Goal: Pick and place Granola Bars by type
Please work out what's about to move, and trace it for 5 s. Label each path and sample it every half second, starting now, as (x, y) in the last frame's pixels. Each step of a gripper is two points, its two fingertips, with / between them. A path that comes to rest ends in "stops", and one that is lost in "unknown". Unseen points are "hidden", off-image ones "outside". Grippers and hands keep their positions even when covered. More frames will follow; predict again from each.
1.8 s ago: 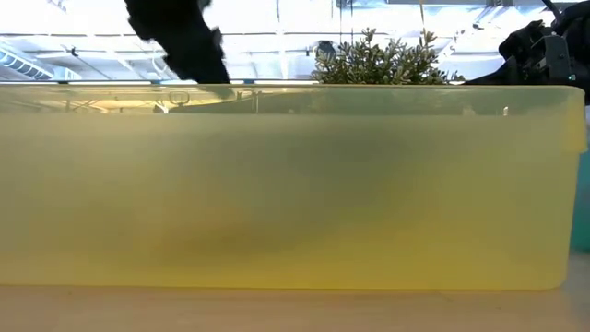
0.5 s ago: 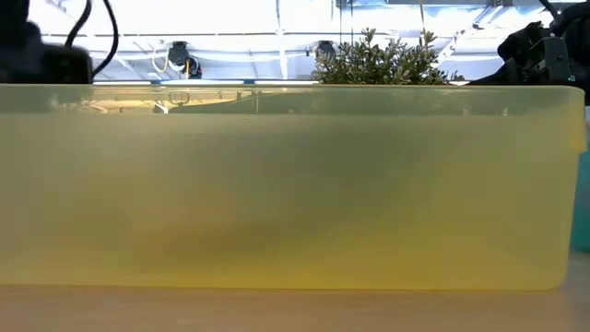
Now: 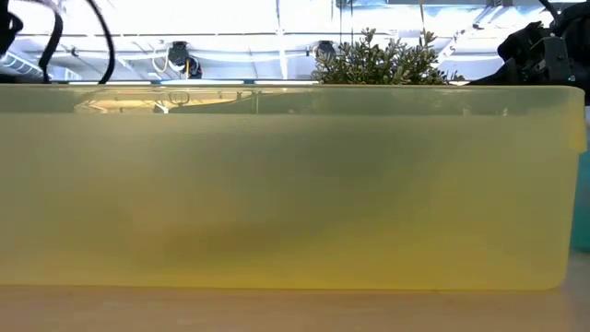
blue-wrapped granola bar: hidden hidden hidden hidden hidden hidden hidden hidden hidden (68, 77) (148, 41)
robot's left gripper: outside outside outside outside outside outside outside outside outside (59, 56)/(59, 56) (150, 17)/(150, 17)

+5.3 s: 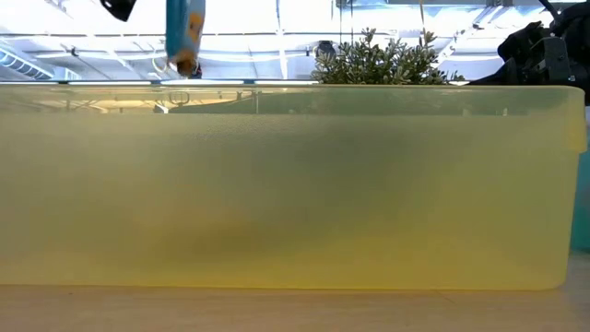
translucent yellow plastic bin: (284, 186) (284, 186) (284, 186) (284, 186) (284, 186) (284, 186) (256, 187) (220, 188) (184, 189) stops
blue-wrapped granola bar: (185, 20) (211, 63) (188, 36) (180, 35) (209, 91) (236, 186) (229, 211) (214, 216) (198, 221) stops
robot's left gripper: outside (198, 27)/(198, 27) (168, 17)/(167, 17) outside (195, 33)/(192, 30) (200, 35)/(190, 26) (56, 77)/(49, 60) (76, 4)/outside outside outside outside

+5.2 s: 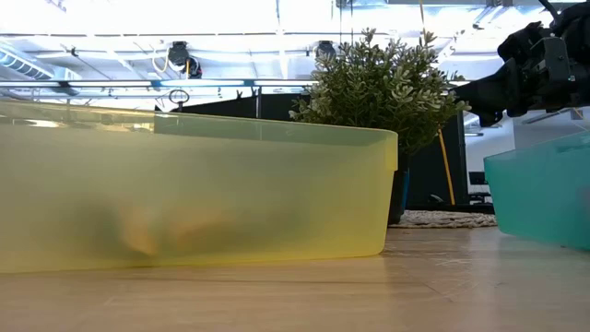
translucent yellow plastic bin: (184, 189) (184, 189) (184, 189) (184, 189) (184, 189) (182, 189) (170, 188) stops
blue-wrapped granola bar: (198, 221) (198, 221) (198, 221) (198, 221) (198, 221) (193, 222) (166, 223) stops
blue-wrapped granola bar: hidden hidden hidden hidden hidden hidden hidden (79, 58) (227, 59) (230, 140) (242, 168)
robot's left gripper: outside outside outside outside outside outside outside (79, 74)/(77, 74) (236, 68)/(235, 67) (220, 142)/(220, 142) (220, 158)/(214, 151)

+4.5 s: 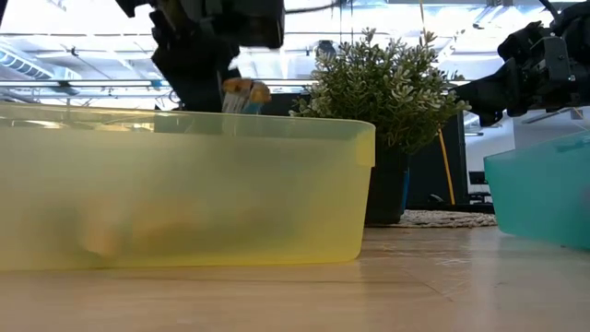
blue-wrapped granola bar: (230, 140) (242, 168) (254, 196) (258, 207) stops
robot's left gripper: (220, 142)/(220, 142) (220, 158)/(214, 151) (253, 77)/(250, 69) (189, 46)/(183, 34) (152, 53)/(145, 44) (142, 51)/(136, 43) (142, 59)/(135, 51) (144, 84)/(137, 78) (146, 94)/(140, 88) stops

